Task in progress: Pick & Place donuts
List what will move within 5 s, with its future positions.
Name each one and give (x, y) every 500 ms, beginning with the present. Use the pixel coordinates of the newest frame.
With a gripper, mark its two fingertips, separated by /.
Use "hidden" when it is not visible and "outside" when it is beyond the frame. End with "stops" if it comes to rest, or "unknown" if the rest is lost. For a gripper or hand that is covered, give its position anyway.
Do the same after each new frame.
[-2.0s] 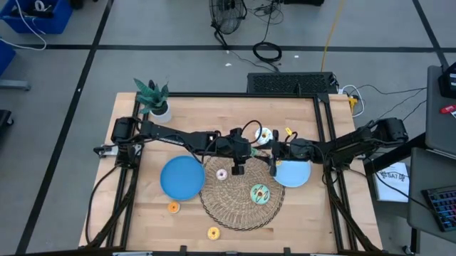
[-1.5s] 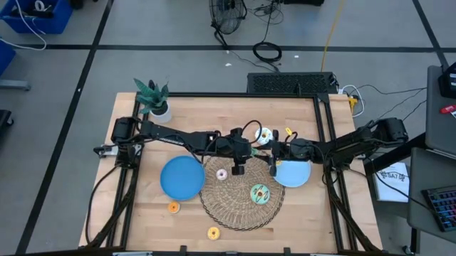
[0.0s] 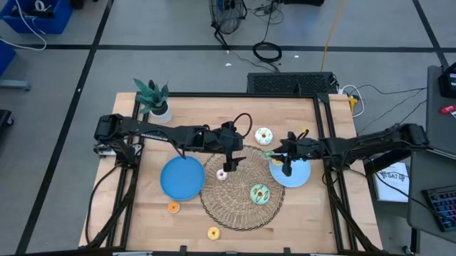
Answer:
small green donut: (269, 154) (276, 153) (284, 152) (284, 154) stops
robot's left gripper: (245, 138)/(246, 157) (245, 138)/(246, 157) (244, 138)/(245, 157) (244, 138)/(245, 157) (244, 138)/(245, 157) (244, 138)/(245, 157) (244, 138)/(245, 157) (243, 150)/(240, 168) (242, 151)/(240, 170) (234, 144)/(234, 163) (216, 143)/(216, 162)
robot's right gripper: (270, 155)/(270, 152) (283, 151)/(284, 149) (287, 152)/(288, 151) (285, 156)/(286, 154) (283, 159)/(287, 153) (282, 161)/(285, 154) (279, 156)/(280, 149) (279, 167)/(277, 158) (285, 165)/(283, 156) (287, 164)/(284, 156) (285, 156)/(284, 148)

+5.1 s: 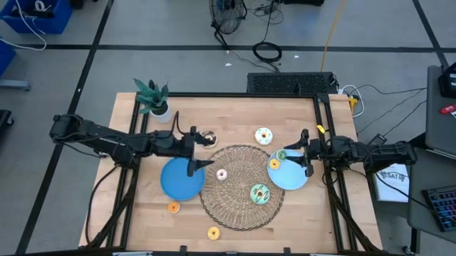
robot's left gripper: (216, 144)/(215, 162) (216, 144)/(215, 163) (205, 171)/(203, 187) (184, 210)/(191, 224) (170, 214)/(185, 222) (168, 212)/(184, 218) (167, 208)/(181, 218) (161, 204)/(174, 215) (164, 198)/(176, 211) (172, 205)/(183, 219) (183, 213)/(192, 228)

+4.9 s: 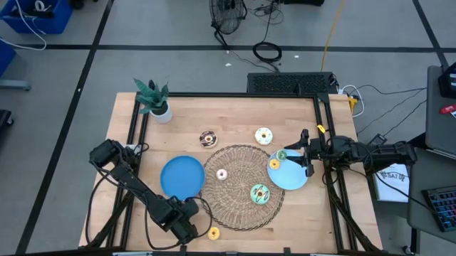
small orange donut: hidden hidden hidden (199, 211) (199, 211) (199, 211) (203, 212) (207, 213) (214, 211) (232, 185) (241, 162)
robot's left gripper: (183, 213)/(192, 228) (182, 206)/(191, 221) (197, 203)/(204, 219) (198, 203)/(203, 220) (195, 203)/(201, 219) (195, 203)/(200, 219) (200, 208)/(202, 218) (203, 212)/(205, 220) (214, 209)/(216, 217) (232, 180)/(233, 189) (240, 158)/(240, 167)

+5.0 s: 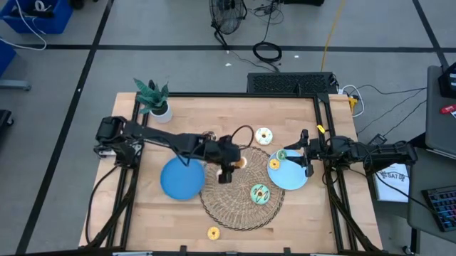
small orange donut: (241, 162) (242, 151) (244, 153) (245, 158) (245, 159) (246, 159) (246, 159) (246, 159) (250, 158) (264, 161) (277, 170)
robot's left gripper: (240, 158)/(240, 167) (240, 145)/(240, 153) (242, 151)/(242, 159) (243, 154)/(242, 163) (242, 154)/(242, 162) (242, 154)/(241, 162) (241, 154)/(241, 162) (241, 154)/(241, 162) (242, 154)/(242, 162) (245, 156)/(244, 166) (244, 159)/(243, 168)
robot's right gripper: (285, 156)/(284, 148) (286, 155)/(285, 147) (278, 151)/(279, 143) (258, 154)/(259, 146) (247, 163)/(248, 150) (244, 165)/(244, 152) (244, 164)/(244, 153) (244, 162)/(244, 154) (246, 159)/(246, 156) (263, 161)/(263, 159) (279, 172)/(279, 171)

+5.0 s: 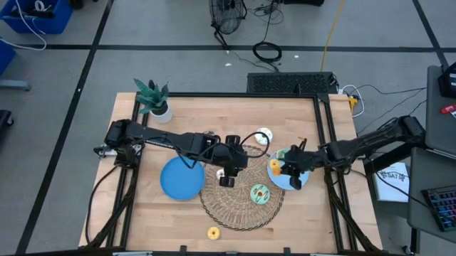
robot's left gripper: (244, 159)/(242, 169) (244, 158)/(243, 167) (244, 158)/(244, 167) (244, 158)/(244, 167) (246, 161)/(245, 171) (236, 168)/(234, 177) (213, 169)/(213, 178) (216, 171)/(216, 179) (218, 170)/(218, 177) stops
robot's right gripper: (278, 172)/(279, 170) (278, 174)/(278, 173) (279, 179)/(280, 172) (278, 181)/(278, 170) (279, 178)/(278, 167) (283, 175)/(280, 163) stops

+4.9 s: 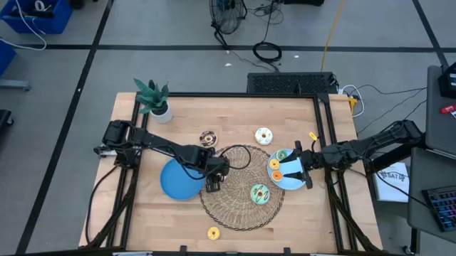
small pink donut: (222, 174) (222, 174) (222, 174) hidden hidden hidden hidden (229, 176) (230, 175) stops
robot's left gripper: (218, 169)/(219, 177) (217, 171)/(218, 179) (220, 172)/(220, 180) (219, 172)/(220, 180) (220, 172)/(221, 181) (222, 168)/(224, 180) (222, 170)/(224, 179) (224, 171)/(226, 181) (225, 171)/(226, 178) (227, 172)/(227, 177) (234, 170)/(234, 176)

